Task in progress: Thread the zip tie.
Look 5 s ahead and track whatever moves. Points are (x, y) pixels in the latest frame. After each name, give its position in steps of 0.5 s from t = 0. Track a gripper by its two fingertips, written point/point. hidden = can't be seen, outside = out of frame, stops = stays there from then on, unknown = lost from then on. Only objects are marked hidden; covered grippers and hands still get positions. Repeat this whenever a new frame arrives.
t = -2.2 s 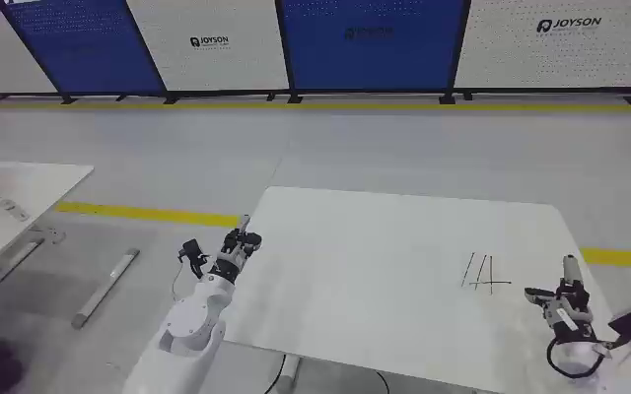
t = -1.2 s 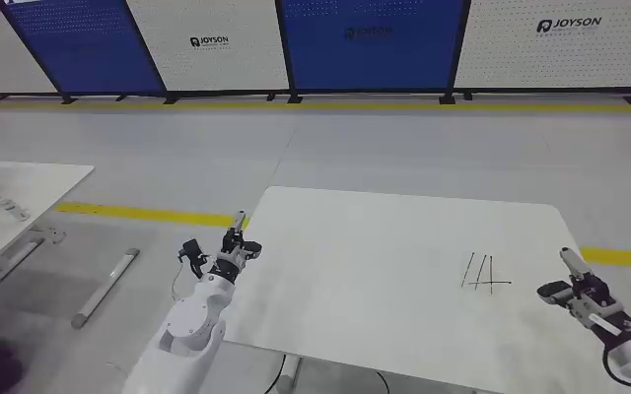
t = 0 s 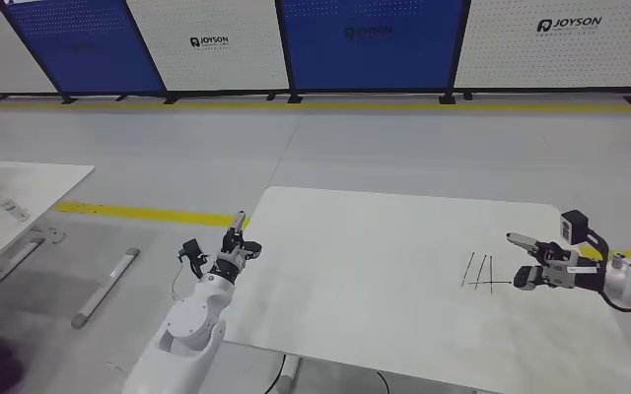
robot's right gripper: (509, 235)/(514, 279) (534, 247)/(526, 289) (521, 246)/(526, 293) (515, 259)/(530, 297) (507, 265)/(526, 297) (499, 267)/(519, 292) (498, 265)/(518, 291) (497, 258)/(514, 287) (501, 269)/(514, 291) (503, 273)/(511, 289) (502, 277)/(507, 286)

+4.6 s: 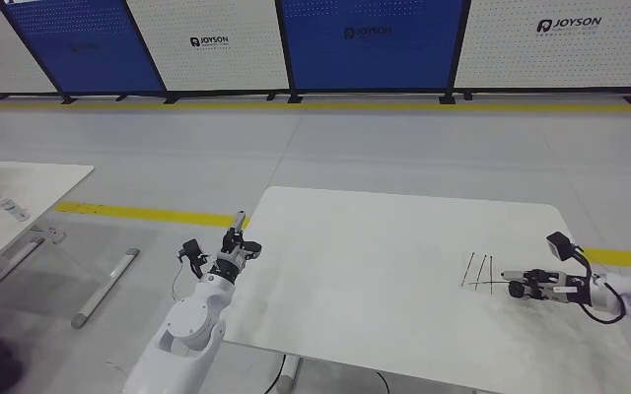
black zip tie: (490, 283) (491, 284) (492, 286) (483, 275) (473, 264) (436, 249) (429, 254) (418, 251) stops
robot's left gripper: (254, 243)/(241, 210) (254, 243)/(241, 210) (254, 243)/(241, 210) (254, 243)/(241, 210) (254, 243)/(241, 210) (254, 243)/(241, 210) (254, 243)/(241, 210) (254, 243)/(241, 210) (267, 238)/(258, 206) (299, 243)/(301, 213) (314, 251)/(327, 228)
robot's right gripper: (502, 274)/(510, 289) (503, 279)/(506, 284) (507, 282)/(508, 283) (519, 268)/(519, 269) (499, 265)/(499, 266) (441, 242)/(441, 242) (447, 249)/(447, 249) (432, 247)/(432, 248) stops

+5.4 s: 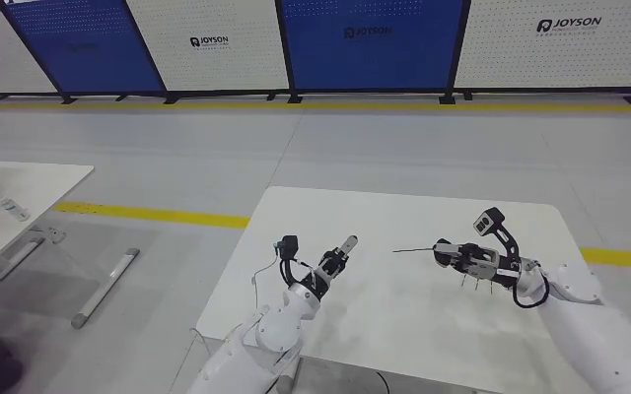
black zip tie: (415, 249) (388, 256) (382, 252) (376, 247) (373, 249) stops
robot's left gripper: (337, 256)/(357, 236) (354, 271)/(370, 253) (357, 272)/(372, 253) (361, 260)/(369, 240) (372, 257)/(377, 234) (368, 255)/(373, 232) (368, 253)/(375, 230) (374, 247)/(378, 235) (377, 242)/(377, 242) (375, 251)/(379, 239) (373, 253)/(379, 237)
robot's right gripper: (432, 248)/(432, 248) (406, 254)/(406, 254) (401, 250)/(401, 251) (392, 246)/(392, 246) (392, 246)/(392, 246) (387, 249)/(387, 250) stops

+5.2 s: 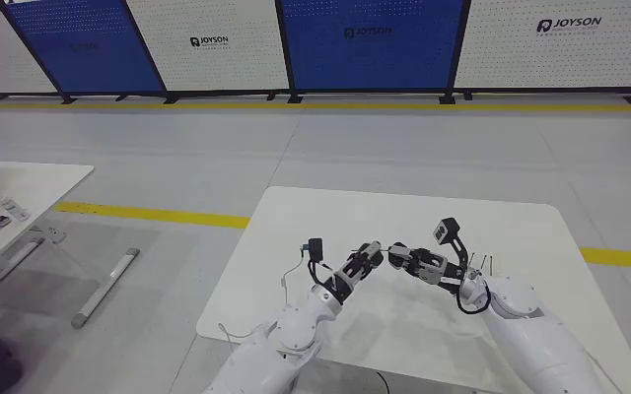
black zip tie: (372, 250) (372, 249) (372, 249) (372, 249) (372, 250) (374, 250) (358, 245) (358, 245) (357, 235) (346, 222) (342, 221)
robot's left gripper: (377, 247)/(380, 240) (380, 244)/(380, 244) (378, 246)/(379, 243) (376, 250)/(380, 240) (378, 245)/(378, 245) (379, 245)/(379, 245) (364, 239)/(364, 239) (364, 239)/(364, 239) (365, 234)/(365, 234) (347, 208)/(347, 208) (344, 208)/(344, 208)
robot's right gripper: (387, 249)/(387, 249) (387, 249)/(387, 249) (387, 249)/(387, 249) (387, 249)/(387, 249) (387, 249)/(387, 249) (394, 242)/(386, 261) (423, 233)/(404, 264) (447, 242)/(436, 275) (453, 248)/(446, 281) stops

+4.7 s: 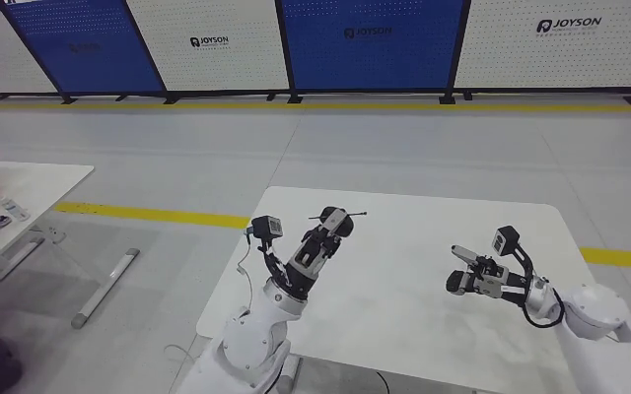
black zip tie: (338, 216) (344, 225) (350, 235) (352, 239) (356, 233) (355, 236) (360, 243) stops
robot's left gripper: (343, 208)/(343, 207) (344, 207)/(344, 207) (358, 228)/(358, 228) (357, 235)/(358, 234) (363, 226)/(363, 226) (359, 225)/(359, 225) (367, 238)/(367, 238) stops
robot's right gripper: (453, 248)/(446, 281) (453, 248)/(446, 281) (453, 248)/(446, 281) (453, 248)/(446, 281) (453, 248)/(446, 281) (453, 248)/(446, 281) (453, 248)/(446, 281) (484, 249)/(503, 276) (481, 254)/(511, 280) (465, 264)/(514, 273) (463, 261)/(509, 269)

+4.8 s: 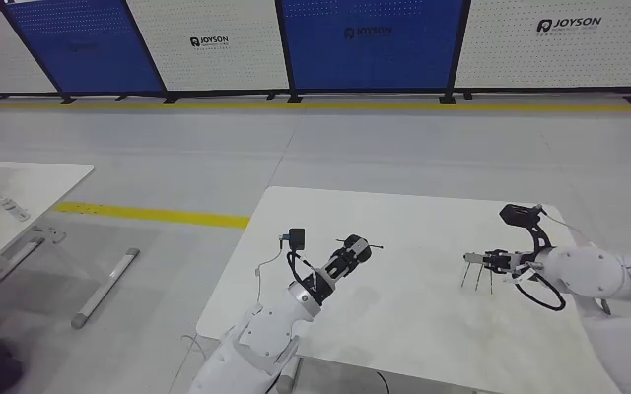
robot's right gripper: (464, 258)/(514, 266) (465, 258)/(508, 267) (460, 257)/(504, 268) (456, 250)/(497, 264) (458, 248)/(501, 263) (464, 256)/(491, 266) (470, 263)/(494, 272) (469, 266)/(488, 272) stops

